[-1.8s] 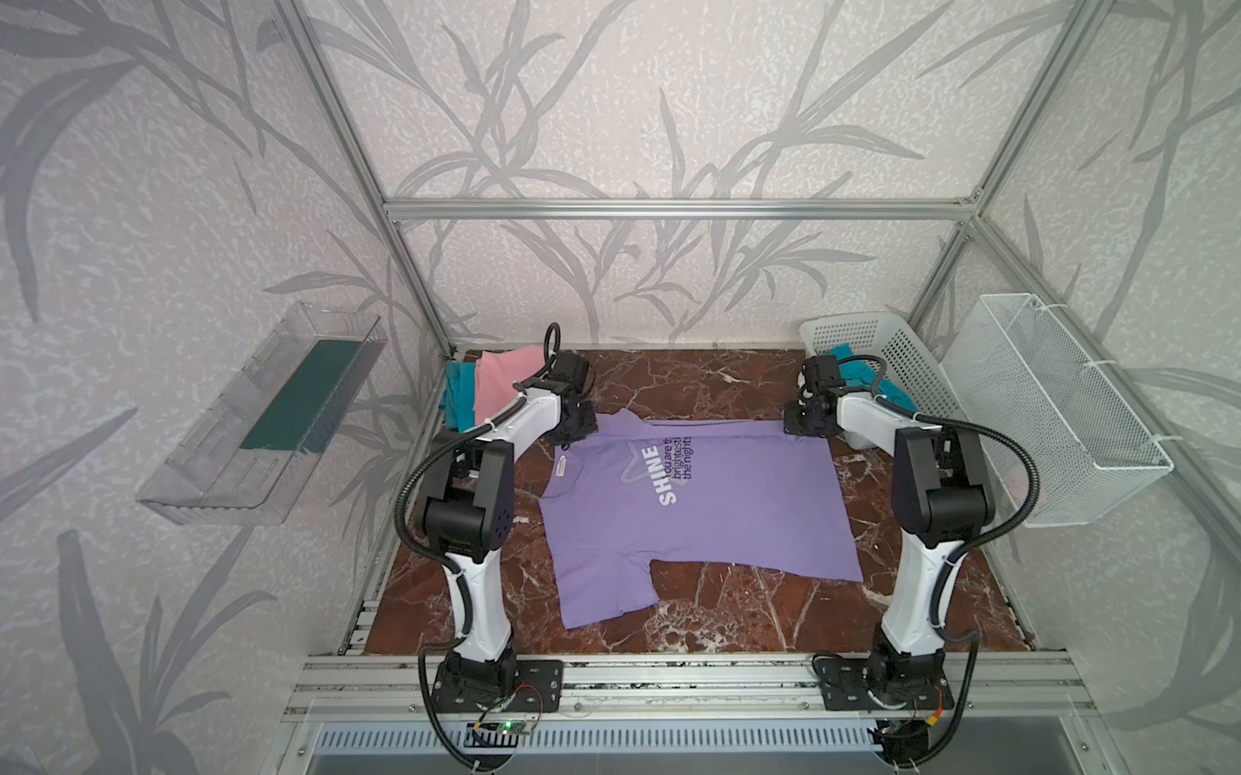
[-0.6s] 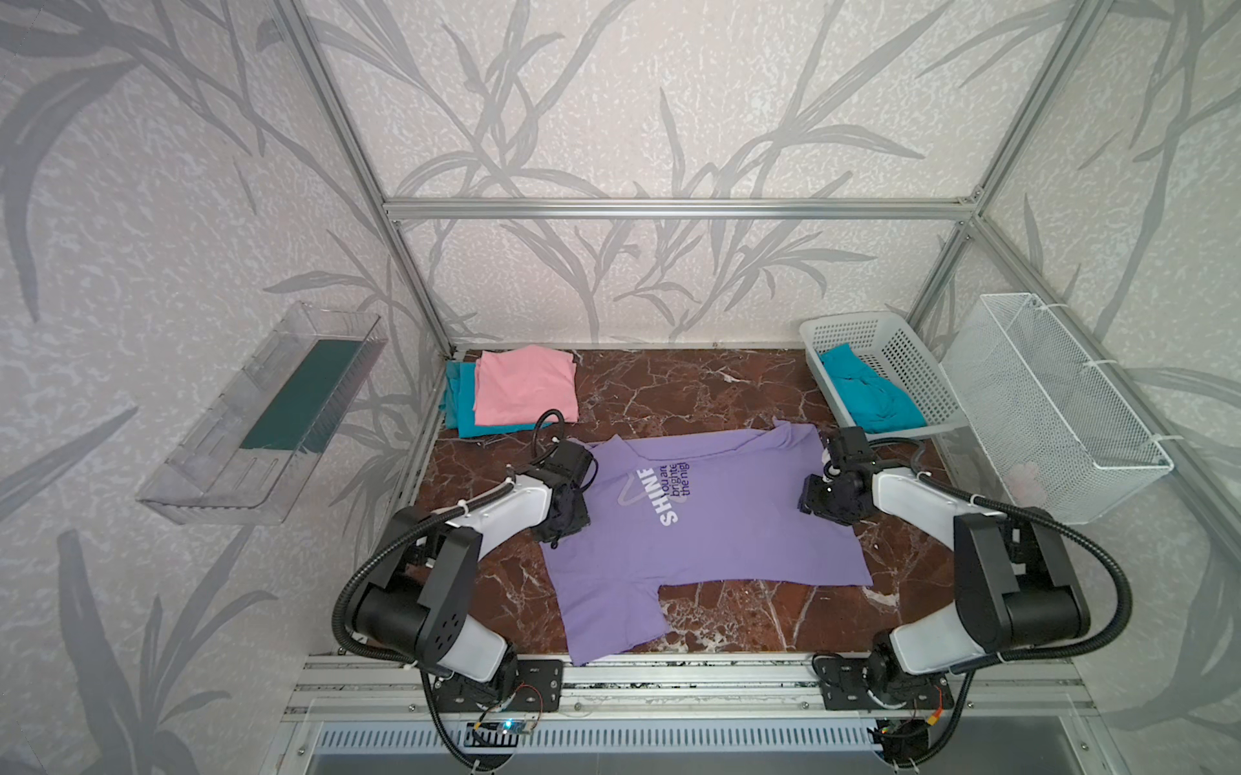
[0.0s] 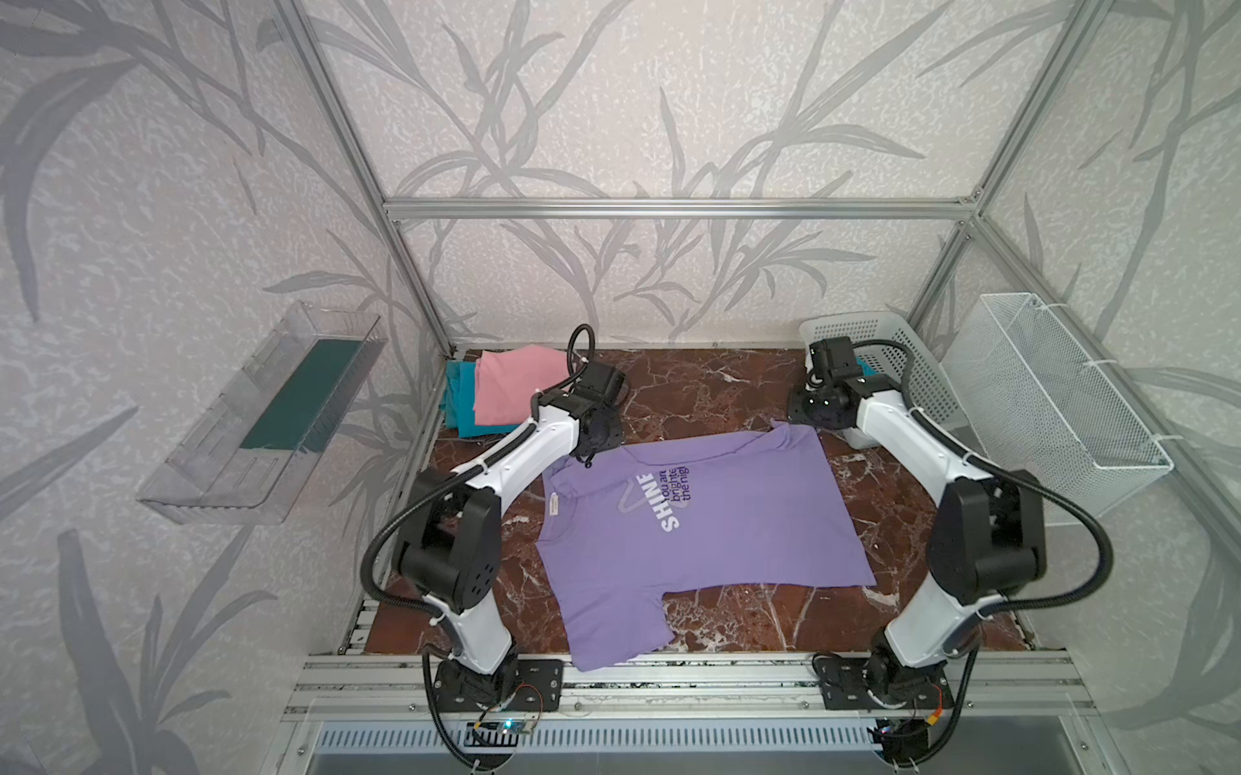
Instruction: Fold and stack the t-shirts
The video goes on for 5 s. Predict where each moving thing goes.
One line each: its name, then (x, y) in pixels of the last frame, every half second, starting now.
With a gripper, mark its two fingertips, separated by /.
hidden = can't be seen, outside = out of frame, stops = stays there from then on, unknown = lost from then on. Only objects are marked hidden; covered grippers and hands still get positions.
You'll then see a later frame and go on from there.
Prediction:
robot's left gripper: (597, 442)/(610, 439) (609, 462)/(623, 460) (607, 464)/(620, 462) (606, 464)/(620, 462) (605, 465)/(619, 463) (581, 440)/(597, 436) (542, 469)/(559, 461) (547, 470)/(554, 466) (547, 466)/(547, 466) (541, 468)/(546, 465) (545, 478)/(560, 470)
robot's right gripper: (789, 410)/(804, 412) (765, 416)/(783, 413) (779, 424)/(780, 424) (834, 434)/(839, 435) (811, 470)/(832, 480) (688, 426)/(705, 423) (601, 445)/(618, 434) (608, 449)/(609, 449) (644, 458)/(644, 458) (655, 521)/(669, 510) (655, 496)/(669, 486)

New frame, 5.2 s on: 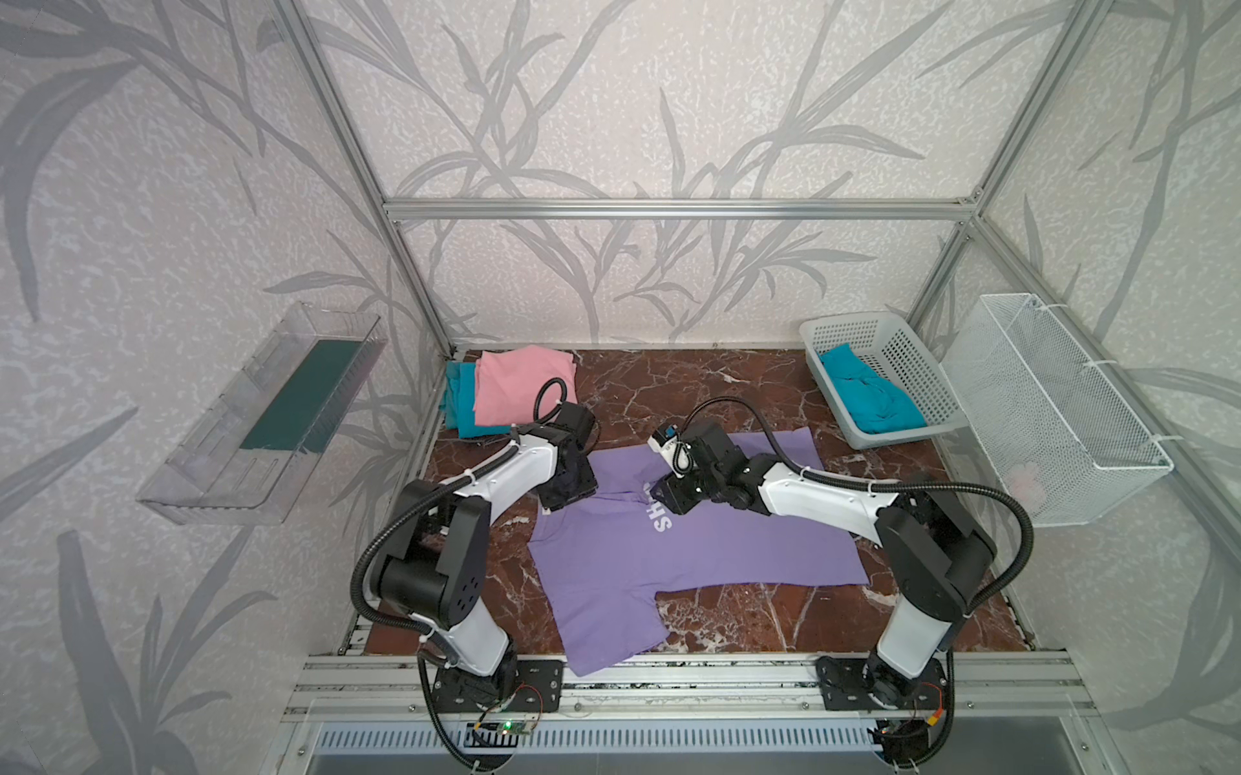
robot's left gripper: (563, 502)/(582, 493) (577, 483)/(577, 483) (578, 493)/(588, 492) (571, 503)/(593, 503) (568, 455)/(584, 452) (546, 473)/(561, 468) (512, 484)/(537, 474) (495, 483)/(520, 471) (559, 501)/(586, 500) (562, 628)/(595, 635) (565, 645)/(595, 644)
robot's right gripper: (652, 493)/(665, 483) (656, 495)/(670, 485) (656, 498)/(670, 489) (670, 497)/(685, 488) (660, 460)/(673, 457) (685, 445)/(697, 446) (702, 438)/(712, 440) (721, 437)/(732, 440) (775, 453)/(802, 456) (824, 528)/(870, 544) (828, 545)/(872, 566)

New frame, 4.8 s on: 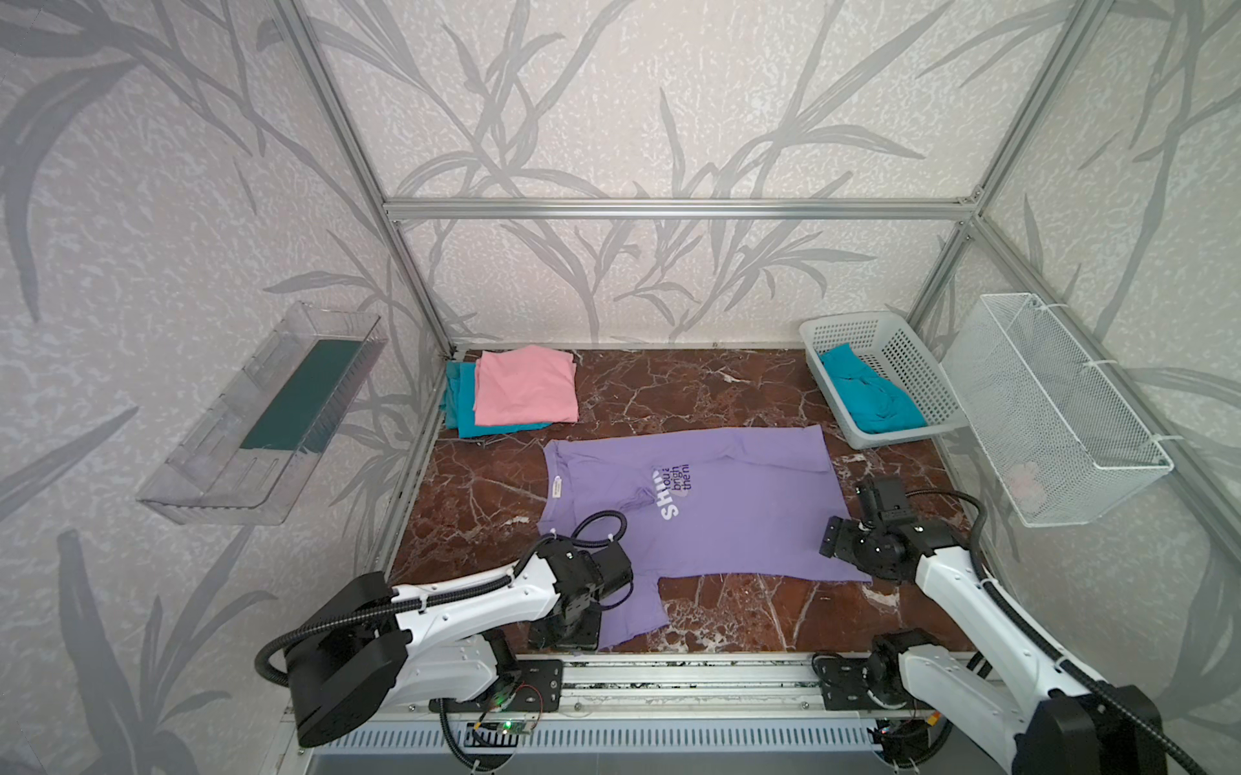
purple t-shirt: (690, 519) (690, 519) (692, 513) (693, 496) (693, 480) (692, 478) (692, 477) (692, 477) (692, 482) (691, 490) (689, 496)
robot's left gripper: (549, 645)/(584, 648) (595, 643)/(596, 643) (589, 619)/(589, 619) (591, 524)/(591, 524) (567, 479)/(567, 479) (577, 479)/(579, 478) (559, 455)/(574, 450) (581, 523)/(595, 519) (564, 523)/(578, 518) (571, 491)/(585, 488) (601, 439)/(615, 437)
robot's right gripper: (827, 543)/(872, 563) (833, 553)/(873, 578) (849, 560)/(850, 561) (843, 512)/(844, 513) (833, 473)/(834, 474) (823, 463)/(830, 472) (818, 441)/(834, 456) (782, 475)/(782, 475) (778, 488)/(779, 488) (779, 524)/(780, 524) (767, 553)/(768, 553)

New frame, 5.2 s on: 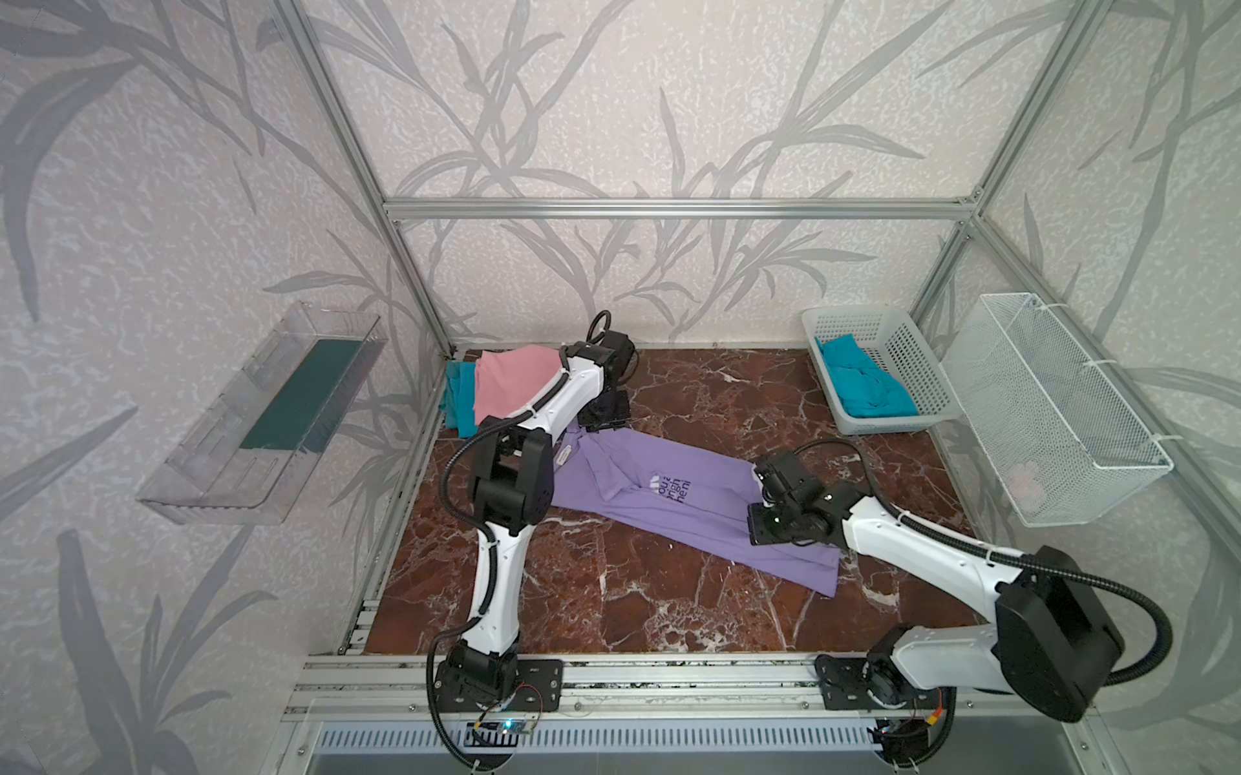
robot's left gripper: (600, 430)/(615, 428) (548, 476)/(563, 470) (548, 496)/(562, 488) (547, 497)/(561, 489) (547, 497)/(561, 489) (547, 498)/(561, 489) (545, 499)/(560, 492) (584, 482)/(602, 478) stops
robot's right gripper: (752, 528)/(753, 528) (627, 501)/(641, 482) (596, 496)/(602, 481) (594, 500)/(600, 480) (609, 481)/(611, 475) (639, 443)/(646, 438) (671, 447)/(680, 446) (747, 513)/(751, 511) (769, 560)/(770, 560) (769, 544)/(770, 544) (796, 523)/(797, 523)

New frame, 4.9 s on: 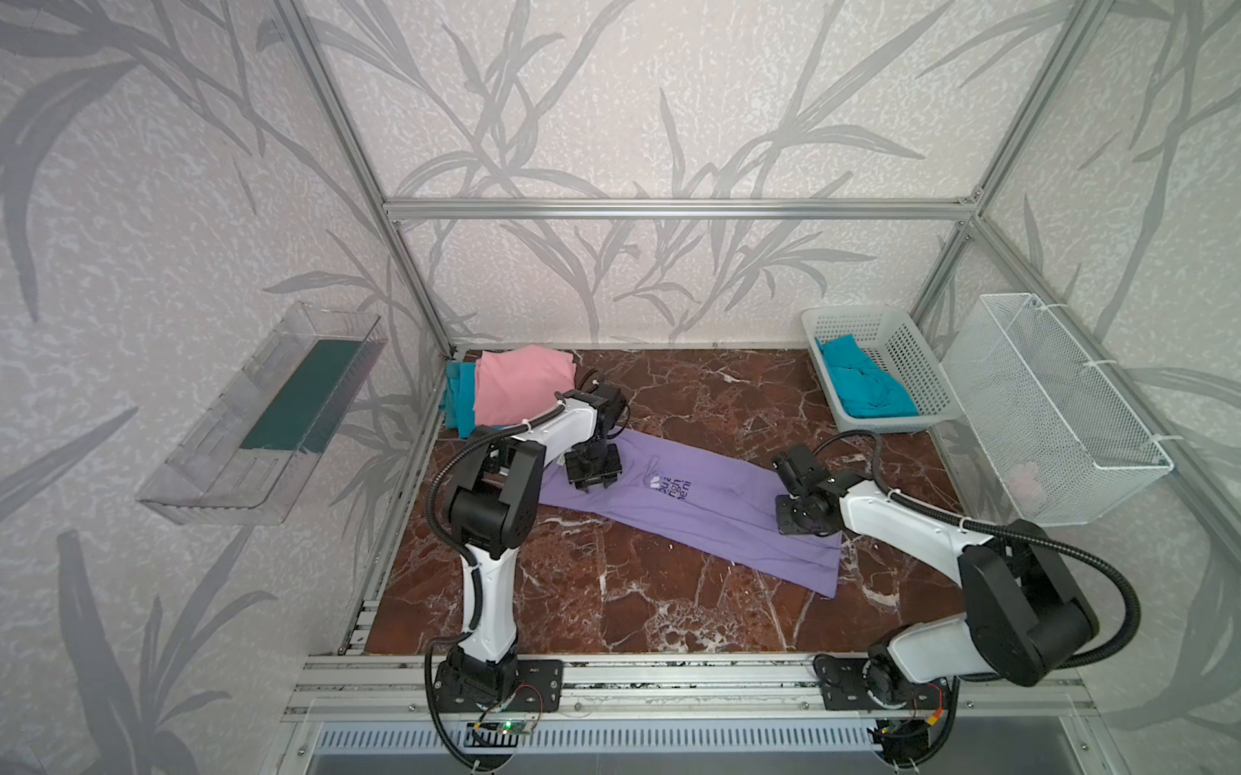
robot's right gripper: (796, 520)/(797, 520) (812, 554)/(818, 555) (811, 571)/(812, 571) (816, 555)/(818, 555) (831, 532)/(844, 539) (831, 539)/(833, 540) (836, 520)/(843, 525) (838, 487)/(854, 499) (819, 512)/(849, 522) (819, 518)/(836, 524) (827, 500)/(838, 503)

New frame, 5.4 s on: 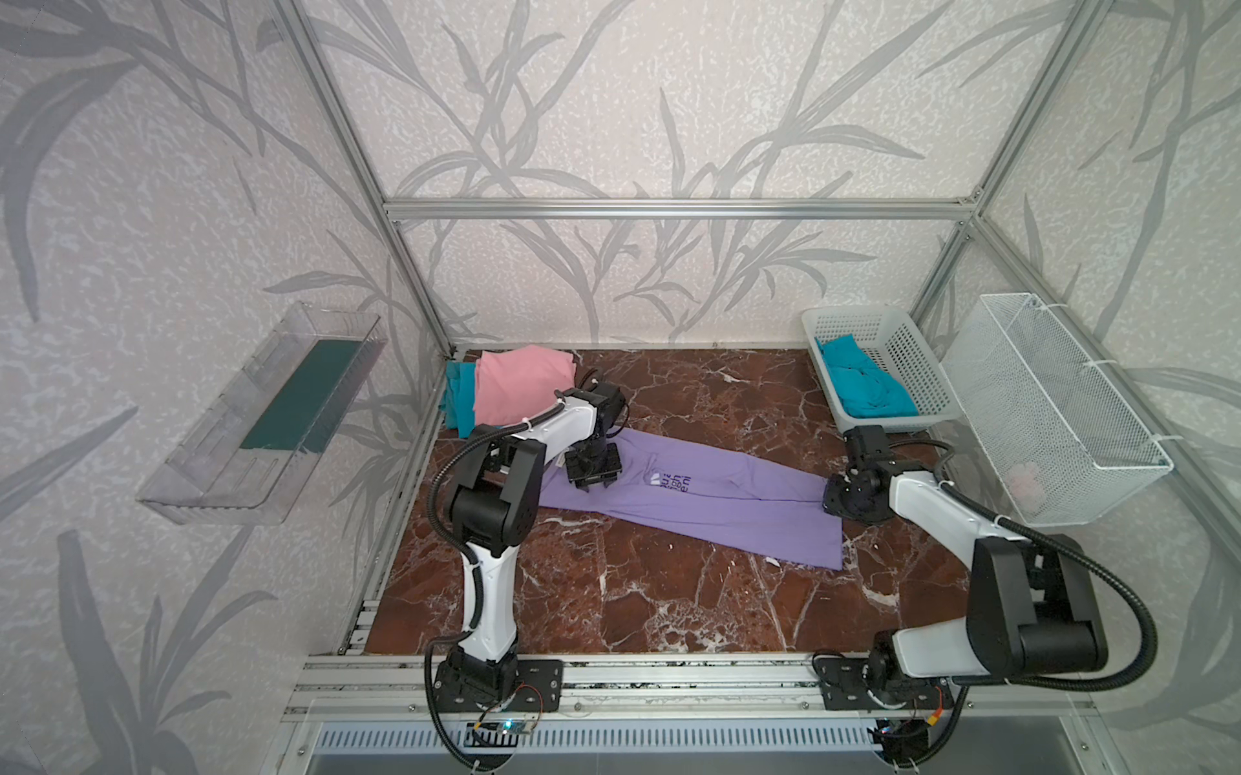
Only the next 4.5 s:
purple t-shirt: (690, 492) (690, 492) (690, 492) (690, 492) (690, 492) (693, 491) (700, 488) (688, 482) (665, 495) (663, 496)
robot's left gripper: (590, 489)/(606, 486) (590, 489)/(606, 486) (590, 489)/(606, 486) (590, 490)/(606, 486) (590, 489)/(606, 486) (591, 474)/(608, 471) (614, 456)/(629, 453) (659, 407)/(674, 403) (651, 387)/(665, 381) (621, 392)/(638, 386)
robot's right gripper: (829, 506)/(847, 512) (832, 507)/(833, 508) (835, 510)/(836, 511) (837, 536)/(838, 536) (845, 523)/(866, 537) (816, 508)/(817, 508) (800, 530)/(800, 531) (677, 551)/(678, 551) (652, 566)/(653, 565) (683, 577)/(684, 577)

